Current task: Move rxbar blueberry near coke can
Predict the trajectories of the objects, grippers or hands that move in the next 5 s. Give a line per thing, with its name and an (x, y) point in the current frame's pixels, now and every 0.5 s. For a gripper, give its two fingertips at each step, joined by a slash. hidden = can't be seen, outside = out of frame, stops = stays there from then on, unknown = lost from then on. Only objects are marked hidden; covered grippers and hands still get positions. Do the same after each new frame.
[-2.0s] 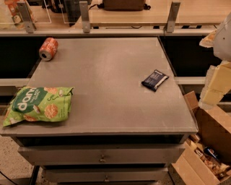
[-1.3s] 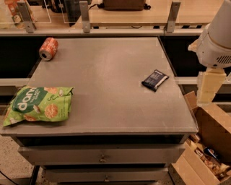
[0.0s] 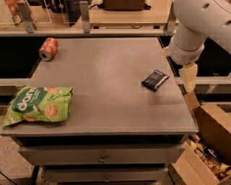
dark blue rxbar: (155, 80) (155, 80) (155, 80) (155, 80) (155, 80) (155, 80) (155, 80) (154, 79) (153, 78) (152, 76) (142, 68)
robot gripper: (160, 52)/(189, 91) (155, 53)/(188, 90) (150, 55)/(187, 88) (143, 56)/(183, 87) (137, 62)/(175, 87) (136, 70)/(165, 89) (138, 73)/(160, 89) (140, 75)/(157, 87) (141, 76)/(153, 85) (141, 75)/(153, 84) (131, 67)/(146, 76)

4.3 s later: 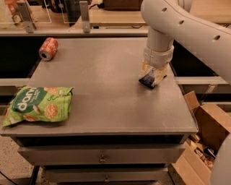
dark blue rxbar: (153, 78) (146, 72) (133, 61) (114, 58) (94, 55) (79, 54) (72, 55) (68, 56) (64, 56) (62, 55) (60, 55)
robot gripper: (141, 76)/(153, 85) (136, 70)/(149, 80) (123, 60)/(139, 69) (103, 58)/(119, 66) (84, 56)/(100, 63) (69, 55)/(84, 61) (61, 54)/(76, 61) (58, 54)/(72, 62) (54, 53)/(67, 61) (52, 52)/(65, 61) (51, 51)/(62, 60)

